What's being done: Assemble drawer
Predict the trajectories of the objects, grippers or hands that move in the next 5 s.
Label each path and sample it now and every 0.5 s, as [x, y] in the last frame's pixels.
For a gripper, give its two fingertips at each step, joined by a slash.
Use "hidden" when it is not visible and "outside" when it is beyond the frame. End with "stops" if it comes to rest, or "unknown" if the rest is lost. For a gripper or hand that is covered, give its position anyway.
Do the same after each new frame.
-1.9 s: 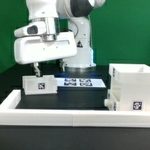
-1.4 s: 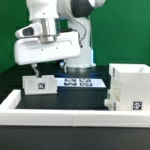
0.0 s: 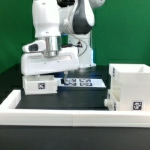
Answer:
small white drawer with knob: [40, 85] [40, 85] [46, 83] [53, 81] [60, 80] [67, 82] [74, 84] [80, 86] [84, 87] [89, 87] [95, 87]
gripper: [42, 87]/[60, 84] [46, 86]/[56, 85] [53, 85]/[54, 85] [67, 82]/[68, 82] [73, 80]/[74, 80] [72, 83]/[73, 82] [73, 83]/[73, 83] [78, 85]/[78, 85] [80, 85]/[80, 85] [87, 85]/[87, 85] [88, 86]/[88, 85]

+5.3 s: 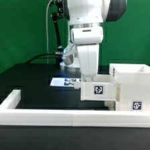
small white drawer with knob: [98, 88] [100, 88] stops
gripper: [89, 86]/[89, 85] [91, 86]/[91, 85] [93, 86]/[93, 86] [93, 86]/[93, 86] [92, 86]/[92, 86] [91, 86]/[91, 85] [92, 86]/[92, 85] [93, 86]/[92, 85] [92, 86]/[92, 86] stops

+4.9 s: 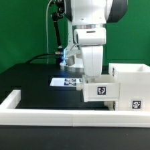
small white drawer with knob: [100, 88] [102, 88] [105, 88] [107, 88] [107, 88] [107, 88] [107, 88] [107, 88] [107, 88] [112, 88] [117, 87]
gripper: [91, 87]/[91, 86] [92, 86]/[92, 85] [96, 86]/[96, 86] [97, 86]/[96, 86] [98, 88]/[95, 83] [98, 74]/[94, 70] [85, 75]/[82, 69] [80, 83]/[77, 76] [80, 90]/[77, 81] [93, 92]/[90, 83] [98, 91]/[96, 82]

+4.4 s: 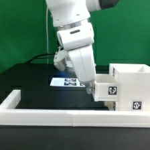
small white drawer with knob: [110, 88] [118, 87] [117, 88] [117, 88] [117, 88] [119, 88] [120, 87] [119, 88] [119, 88] [126, 87] [126, 88]
gripper: [90, 91]/[87, 82] [98, 91]/[96, 82] [97, 92]/[95, 83] [98, 91]/[95, 83] [97, 91]/[95, 83] [98, 91]/[95, 83] [101, 89]/[98, 81] [97, 90]/[92, 83] [97, 92]/[92, 85] [105, 93]/[100, 85] [106, 94]/[101, 86]

